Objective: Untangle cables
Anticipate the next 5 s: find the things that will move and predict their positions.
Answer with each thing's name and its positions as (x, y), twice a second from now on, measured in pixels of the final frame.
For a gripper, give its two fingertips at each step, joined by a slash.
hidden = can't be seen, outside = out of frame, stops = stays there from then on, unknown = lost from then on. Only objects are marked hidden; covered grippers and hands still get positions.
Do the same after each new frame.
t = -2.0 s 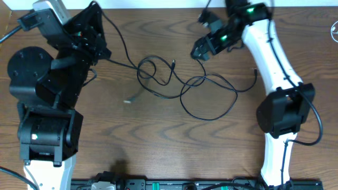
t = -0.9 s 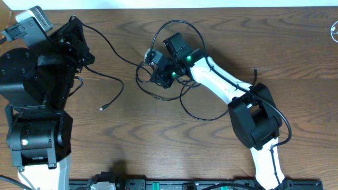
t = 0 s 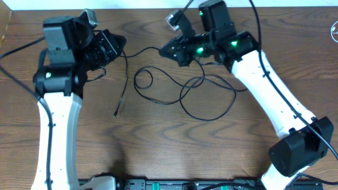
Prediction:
short black cable: (134, 62) (150, 60) (149, 75) (169, 88) (170, 88) (222, 38) (262, 38) (279, 42) (289, 64) (295, 80) (291, 82)
long black cable: (191, 89) (191, 89) (191, 89) (191, 89) (191, 89) (191, 89) (191, 87) (192, 85) (196, 86) (199, 87) (199, 87)
robot's left gripper: (124, 40)/(125, 39) (144, 34)/(145, 33) (148, 34)/(148, 33) (148, 34)/(148, 33) (148, 34)/(148, 32) (141, 38)/(152, 27) (140, 37)/(151, 27) (139, 38)/(150, 28) stops
robot's right gripper: (161, 52)/(161, 52) (162, 49)/(162, 49) (148, 53)/(148, 52) (145, 54)/(148, 50) (144, 46)/(144, 46) outside outside outside outside outside (250, 46)/(273, 49)

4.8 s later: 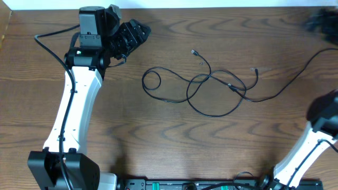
short black cable: (290, 82) (293, 83) (296, 82) (296, 83) (291, 85) (287, 87) (287, 87) (290, 85) (290, 84) (288, 85) (294, 66)
robot's left gripper: (138, 39)/(149, 29) (138, 42)/(149, 32) (138, 42)/(150, 32) (138, 43)/(150, 33) (138, 43)/(150, 33) (137, 43)/(149, 33) (135, 42)/(147, 32) (135, 44)/(147, 34) stops
robot's right gripper: (301, 25)/(322, 37) (234, 66)/(255, 66) (228, 99)/(249, 98) (237, 104)/(244, 104) (236, 109)/(236, 109) (285, 42)/(285, 42) (262, 70)/(266, 71) (229, 96)/(237, 95) (229, 97)/(236, 97) (227, 105)/(227, 105) (252, 56)/(252, 56)

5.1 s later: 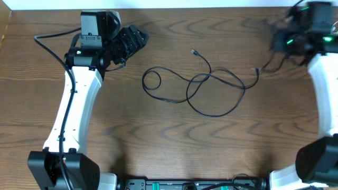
short black cable: (296, 61) (303, 75) (303, 75) (303, 74) (303, 73) (313, 69) (322, 65) (307, 80) (307, 80) (307, 80) (311, 73)
robot's left gripper: (135, 46)/(147, 36) (133, 44)/(145, 34) (131, 43)/(144, 33) (134, 60)/(146, 49) (131, 62)/(144, 51) (128, 64)/(147, 49) stops
robot's right gripper: (275, 39)/(275, 39) outside (306, 43)/(319, 49) (247, 57)/(261, 61) (255, 59)/(258, 60) (284, 51)/(284, 51) outside outside (285, 71)/(302, 79) (279, 77)/(291, 84) (290, 65)/(290, 65)

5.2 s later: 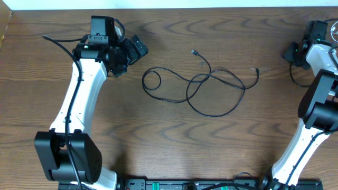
short black cable: (312, 71) (329, 54) (328, 55) (320, 62) (318, 64) stops
long black cable: (199, 87) (199, 87) (199, 87) (199, 87) (199, 87) (199, 87) (199, 87) (199, 88) (205, 81) (221, 63) (227, 64)
robot's right gripper: (294, 58)/(294, 58) outside outside outside (232, 35)/(254, 34) (192, 66)/(208, 60) (190, 84)/(200, 73) (195, 85)/(202, 74) (204, 81)/(204, 81) (269, 23)/(269, 23) (289, 33)/(291, 34)

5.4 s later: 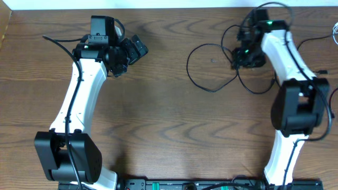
long black cable: (232, 64) (233, 64) (238, 62) (257, 52) (320, 74) (320, 84) (320, 85) (320, 85) (320, 85) hidden (320, 85)
robot's right gripper: (231, 68)/(245, 68) (230, 77)/(243, 75) (232, 78)/(240, 77) (258, 39)/(258, 39) outside outside (312, 7)/outside (236, 33)/(264, 27) (239, 46)/(269, 40) (251, 61)/(282, 49) (242, 103)/(271, 92)

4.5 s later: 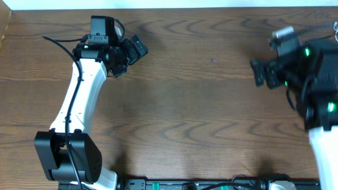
robot's left gripper: (127, 64)/(147, 49) (127, 64)/(147, 49) (127, 64)/(147, 49) (127, 64)/(147, 49) (124, 66)/(144, 52) (118, 57)/(143, 54) (114, 72)/(141, 82) (104, 100)/(132, 108) (104, 104)/(133, 111) stops
robot's right gripper: (251, 61)/(282, 49) (242, 103)/(271, 92) (239, 112)/(268, 102) stops

